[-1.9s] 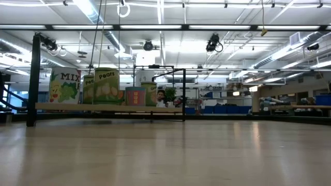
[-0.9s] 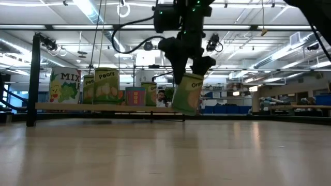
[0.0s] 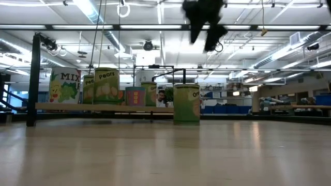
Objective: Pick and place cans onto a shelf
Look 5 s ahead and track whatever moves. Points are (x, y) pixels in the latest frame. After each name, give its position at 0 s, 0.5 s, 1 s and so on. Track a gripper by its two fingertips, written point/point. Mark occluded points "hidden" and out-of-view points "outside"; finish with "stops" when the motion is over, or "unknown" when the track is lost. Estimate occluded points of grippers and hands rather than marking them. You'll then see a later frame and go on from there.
green Oranges can: (187, 104) (187, 104) (187, 104) (187, 104) (187, 104) (187, 104) (187, 104) (187, 104) (187, 104) (183, 95) (176, 80)
robot's left gripper: outside (147, 19)/(163, 9) (175, 54)/(194, 50) (174, 70)/(196, 65) (183, 74)/(206, 66) (191, 69)/(208, 61) (189, 72)/(212, 61) (177, 80)/(202, 72) (176, 85)/(201, 79) (176, 95)/(201, 92) (174, 86)/(193, 82)
robot's right gripper: (188, 48)/(202, 56) outside/(241, 4) (234, 2)/(243, 9) (237, 26)/(246, 29) (230, 27)/(240, 31) (229, 26)/(238, 32) (229, 23)/(237, 32) (229, 22)/(237, 32) (227, 21)/(236, 31) (225, 20)/(234, 30) (225, 19)/(233, 30)

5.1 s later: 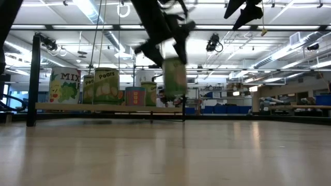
green Oranges can: (175, 77) (169, 82) (164, 87) (160, 92) stops
robot's left gripper: (168, 72)/(187, 67) (152, 66)/(168, 64) (151, 76)/(168, 75) (153, 83)/(170, 82) (154, 84)/(172, 82) (157, 70)/(173, 69) (162, 35)/(169, 32) (150, 2)/(150, 1) outside outside (153, 10)/(154, 9)
robot's right gripper: (225, 19)/(233, 30) (217, 14)/(226, 26) (211, 19)/(221, 30) (210, 17)/(220, 30) (210, 17)/(220, 30) (210, 17)/(219, 30) outside/(200, 1) outside outside outside outside

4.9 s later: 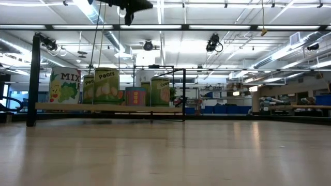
robot's left gripper: (152, 3)/(152, 2) (149, 21)/(150, 20) (147, 4)/(147, 3) (137, 14)/(137, 14) (106, 20)/(106, 19) (106, 22)/(106, 21) (107, 15)/(106, 14) (98, 26)/(98, 25) (103, 38)/(102, 37) (102, 32)/(101, 31) (94, 24)/(94, 23)
robot's right gripper: outside outside outside outside (256, 27)/(255, 30) (254, 48)/(253, 51) stops

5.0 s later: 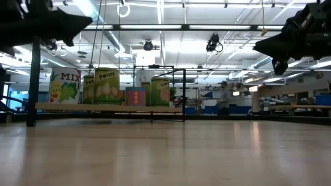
robot's left gripper: (94, 24)/(94, 23) (85, 24)/(84, 24) stops

